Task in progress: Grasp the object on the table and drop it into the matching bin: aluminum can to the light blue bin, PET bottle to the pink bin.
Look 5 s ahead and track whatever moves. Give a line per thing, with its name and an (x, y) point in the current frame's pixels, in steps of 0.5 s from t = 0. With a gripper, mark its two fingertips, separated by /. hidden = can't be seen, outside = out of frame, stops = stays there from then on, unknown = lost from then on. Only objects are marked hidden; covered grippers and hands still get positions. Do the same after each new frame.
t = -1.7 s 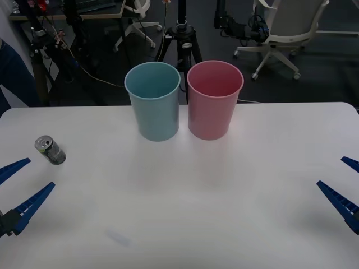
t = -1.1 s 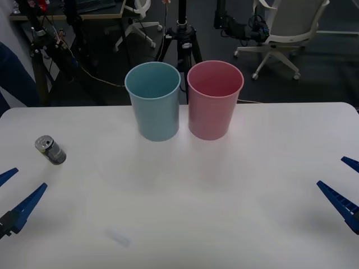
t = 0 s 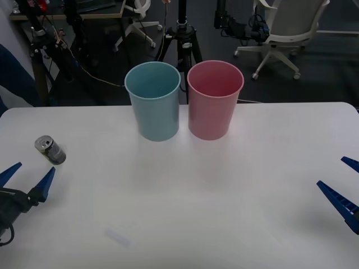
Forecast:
robot's left gripper: (50, 171)/(19, 166) (57, 159)/(27, 156) (60, 152)/(31, 149) (65, 148)/(36, 146) (65, 144)/(36, 143) (66, 142)/(37, 141) (64, 140)/(35, 139) (67, 143)/(38, 141) (60, 142)/(44, 141) (53, 140)/(52, 140) (49, 137)/(47, 137)

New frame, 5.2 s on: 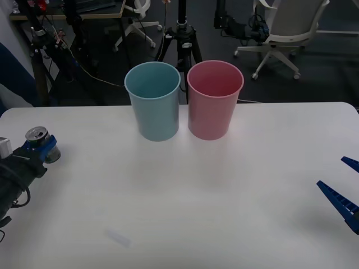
aluminum can: (43, 145) (46, 136) (52, 123) (82, 99) (126, 70) (142, 50) (149, 46) (148, 83) hidden hidden hidden
robot's left gripper: (48, 135)/(46, 135) (51, 128)/(49, 128) (57, 110)/(55, 109) (91, 89)/(89, 88) (139, 60)/(138, 58) (151, 41)/(150, 40) (157, 37)/(156, 37) (170, 44)/(150, 34) (174, 46)/(149, 33) (170, 48)/(146, 34) (143, 57)/(119, 40)

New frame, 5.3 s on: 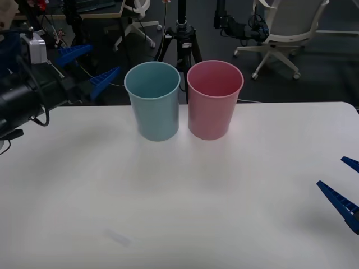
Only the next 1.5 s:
robot's left gripper: (116, 68)/(90, 47) (82, 103)/(54, 84) (65, 153)/(33, 136) (40, 193)/(6, 178)

